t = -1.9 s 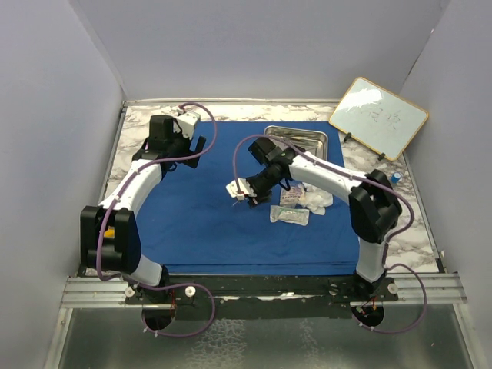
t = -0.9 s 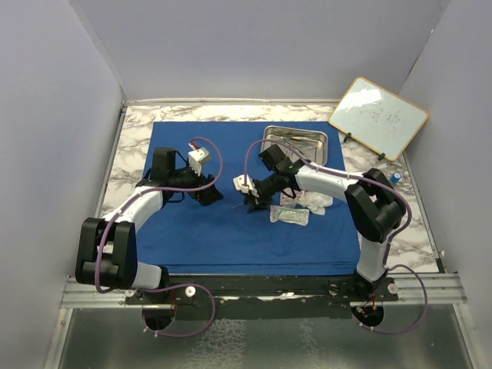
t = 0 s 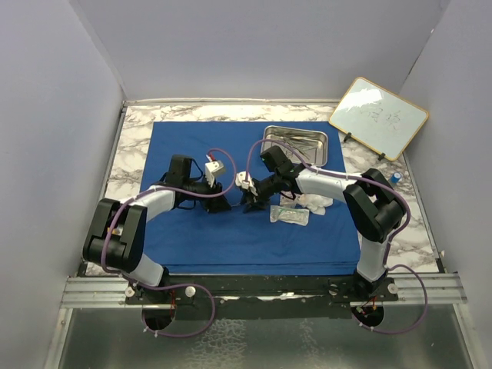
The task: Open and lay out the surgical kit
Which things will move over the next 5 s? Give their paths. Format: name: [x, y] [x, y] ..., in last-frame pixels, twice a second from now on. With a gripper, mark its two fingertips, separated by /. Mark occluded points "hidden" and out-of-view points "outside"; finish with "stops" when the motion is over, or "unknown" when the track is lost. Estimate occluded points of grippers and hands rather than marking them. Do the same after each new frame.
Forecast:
robot's left gripper: [229, 202]/[232, 207] [233, 206]/[234, 208] [234, 210]/[234, 210] [236, 209]/[236, 210] [232, 211]/[234, 215] [242, 195]/[246, 204] [251, 197]/[255, 205] [251, 201]/[254, 207] stops
robot's right gripper: [243, 211]/[240, 203] [243, 211]/[240, 203] [244, 209]/[242, 201] [254, 194]/[253, 186] [270, 189]/[270, 182] [297, 172]/[300, 165] [315, 170]/[320, 164] [314, 172]/[318, 166] [313, 175]/[317, 170] [312, 178]/[316, 173] [312, 180]/[316, 174]

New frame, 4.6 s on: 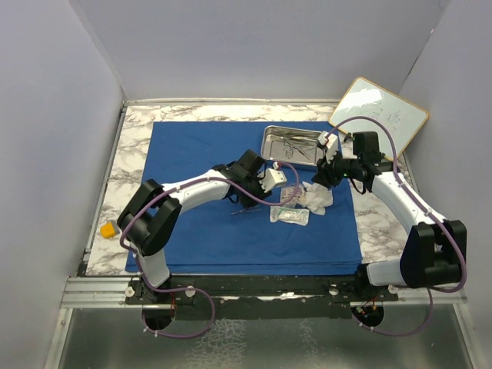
robot's left gripper: [252, 199]/[255, 206] [252, 203]/[255, 209] [253, 207]/[254, 211] [252, 210]/[254, 213] [253, 210]/[254, 214] [253, 209]/[254, 213] [252, 207]/[254, 211] [251, 206]/[254, 210] [251, 205]/[253, 209] stops

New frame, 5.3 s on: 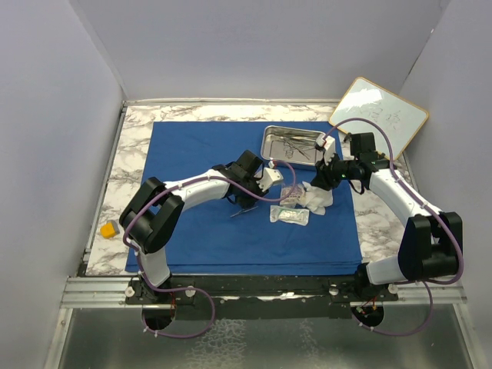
small metal tweezers: [244, 211] [244, 211] [244, 211] [246, 208] [249, 205] [252, 203] [253, 205] stops
robot's left gripper: [250, 202]/[252, 206] [250, 202]/[252, 206] [250, 206]/[251, 208] [253, 204]/[253, 205] [255, 194]/[256, 194] [255, 193]/[256, 193] [253, 200]/[254, 200] stops

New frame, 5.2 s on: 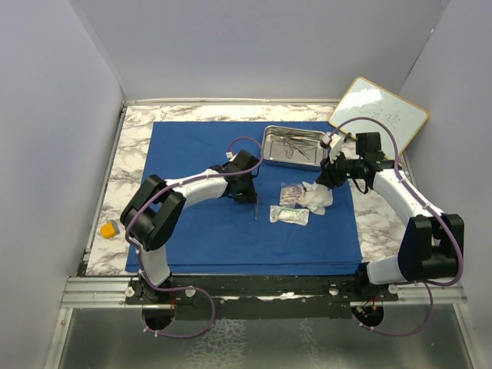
robot's left gripper: [252, 201]/[255, 200] [251, 201]/[255, 200] [237, 185]/[246, 182] [192, 163]/[203, 158] [193, 169]/[204, 164] [194, 179]/[204, 174] [190, 179]/[201, 174] [185, 182]/[197, 176] [184, 180]/[195, 175] [185, 174]/[196, 170] [187, 170]/[197, 167]
robot's right gripper: [317, 180]/[321, 176] [317, 180]/[321, 176] [313, 182]/[318, 175] [263, 212]/[262, 204] [229, 245]/[227, 239] [230, 255]/[228, 251] [231, 263]/[230, 262] [232, 268]/[232, 267] [233, 262]/[230, 257] [247, 220]/[245, 210] [275, 175]/[279, 166]

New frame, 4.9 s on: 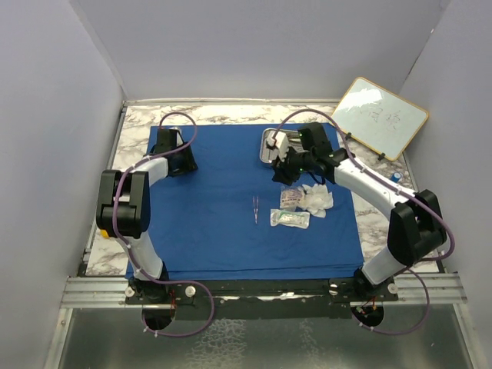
long flat metal instrument: [298, 146] hidden [298, 146] [298, 146] [296, 147] [294, 147] [292, 143] [288, 142] [281, 160] [258, 176] [261, 176]
robot's left gripper: [186, 171]/[197, 168] [188, 169]/[198, 166] [190, 146]/[201, 145] [194, 144]/[205, 143] [195, 143]/[206, 143] [196, 143]/[207, 142] [197, 142]/[208, 142] [200, 143]/[210, 143] [217, 147]/[224, 153] [249, 162]/[253, 170] [255, 176]/[258, 180]
robot's right gripper: [272, 179]/[276, 170] [282, 155]/[290, 146] [294, 142]/[302, 136] [296, 154]/[303, 148] [297, 155]/[302, 151] [298, 152]/[299, 151] [298, 151]/[299, 149] [297, 147]/[298, 145] [287, 162]/[287, 159] [271, 175]/[271, 172] [271, 176]/[271, 173]

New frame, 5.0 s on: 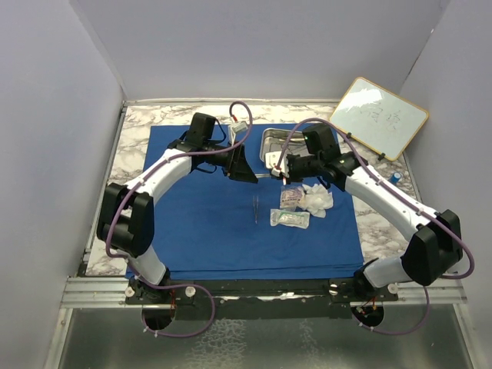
long flat metal instrument: [261, 176] [261, 180] [260, 181] [260, 175] [260, 172] [259, 169] [259, 167] [260, 171] [259, 173] [245, 183] [233, 203]
robot's left gripper: [255, 177]/[258, 180] [257, 179]/[258, 180] [257, 180]/[257, 180] [256, 174]/[256, 174] [245, 169]/[246, 170] [246, 168]/[246, 168] [247, 170]/[247, 170] [249, 172]/[249, 172] [246, 173]/[248, 178] [226, 159]/[234, 167] [193, 149]/[209, 153]
robot's right gripper: [271, 176]/[271, 173] [272, 180]/[271, 177] [271, 181]/[271, 179] [272, 178]/[273, 170] [275, 162]/[282, 150] [271, 166]/[275, 159] [273, 166]/[275, 161] [272, 164]/[273, 163] [273, 167]/[273, 166] [259, 172]/[259, 172] [237, 191]/[237, 191]

